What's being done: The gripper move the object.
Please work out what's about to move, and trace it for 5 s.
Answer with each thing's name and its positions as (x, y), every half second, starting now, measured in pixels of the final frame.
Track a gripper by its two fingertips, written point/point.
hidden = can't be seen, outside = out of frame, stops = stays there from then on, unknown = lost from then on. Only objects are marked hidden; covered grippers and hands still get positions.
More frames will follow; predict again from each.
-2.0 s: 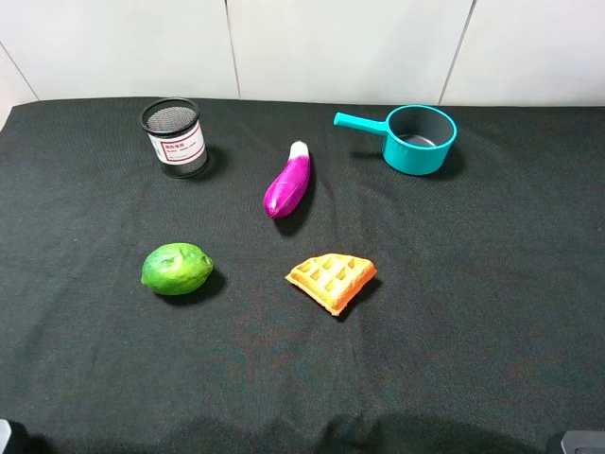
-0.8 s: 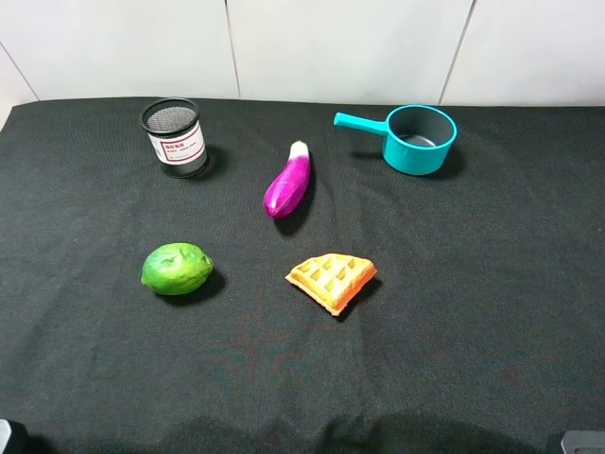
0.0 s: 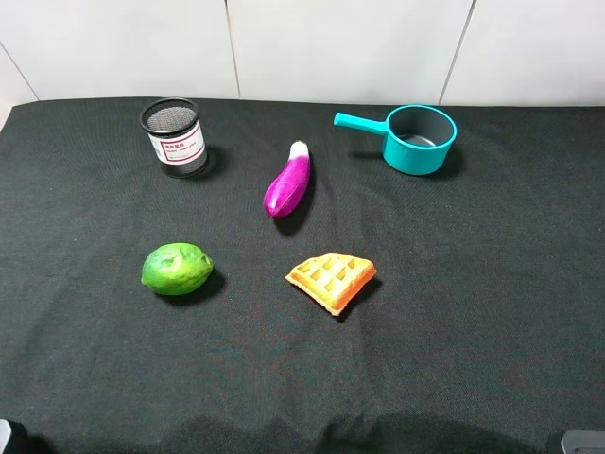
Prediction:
black robot gripper: outside outside outside outside outside outside (0, 214)/(6, 208) (12, 179)/(38, 175) (24, 143)/(70, 143) (36, 108)/(103, 110) (74, 104)/(138, 109)

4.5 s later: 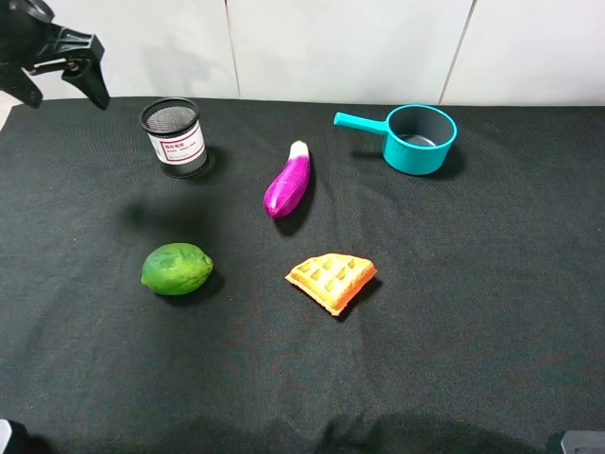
black robot gripper: (37, 107)/(104, 109) (76, 104)/(139, 109) (115, 102)/(174, 110) (143, 99)/(200, 108) (154, 118)/(208, 128) (165, 132)/(213, 141) (172, 142)/(218, 151) (174, 144)/(220, 153) (176, 144)/(217, 153) (183, 145)/(212, 151) (191, 145)/(206, 149)

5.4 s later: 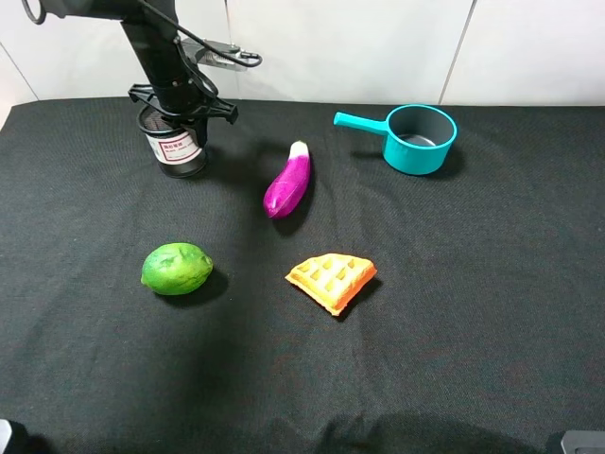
black mesh pen holder with white label: (173, 139) (173, 139) (171, 129) (192, 100) (222, 95) (254, 89) (295, 104) (335, 124) (360, 139) (361, 134) (359, 144)
black robot gripper: (196, 146)/(201, 148) (196, 145)/(201, 147) (194, 135)/(200, 137) (216, 108)/(222, 110) (246, 105)/(251, 108) (277, 102)/(283, 105) (319, 120)/(325, 123) (359, 145)/(365, 147) (385, 164)/(390, 167) (386, 159)/(391, 163) (381, 168)/(387, 172)

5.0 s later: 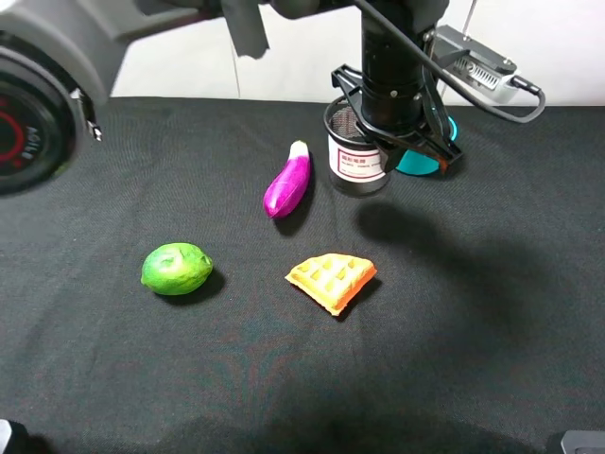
black mesh pen holder with white label: (358, 145) (369, 150) (375, 164) (370, 167) (370, 167) (372, 165) (373, 164) (375, 165) stops
black robot gripper: (381, 169)/(387, 173) (393, 173)/(398, 177) (396, 184)/(401, 187) (390, 185)/(396, 189) (389, 185)/(395, 189) (390, 182)/(396, 186) (390, 180)/(396, 184) (387, 178)/(400, 186) (378, 172)/(408, 189) (374, 169)/(413, 191) (370, 162)/(416, 188)

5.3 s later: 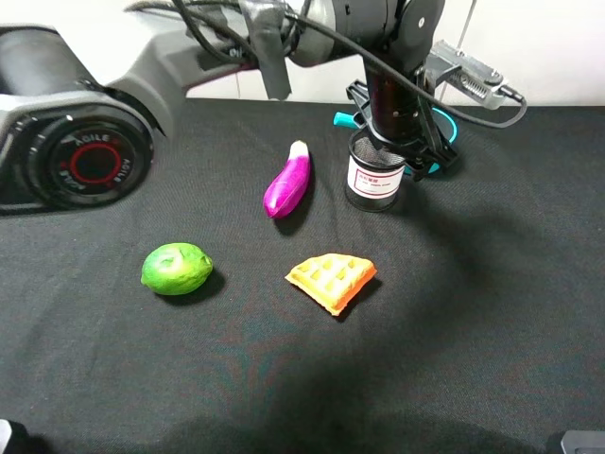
black robot gripper: (370, 155)/(416, 181) (364, 131)/(410, 163) (369, 88)/(420, 120) (293, 51)/(346, 80) outside outside outside outside outside outside outside

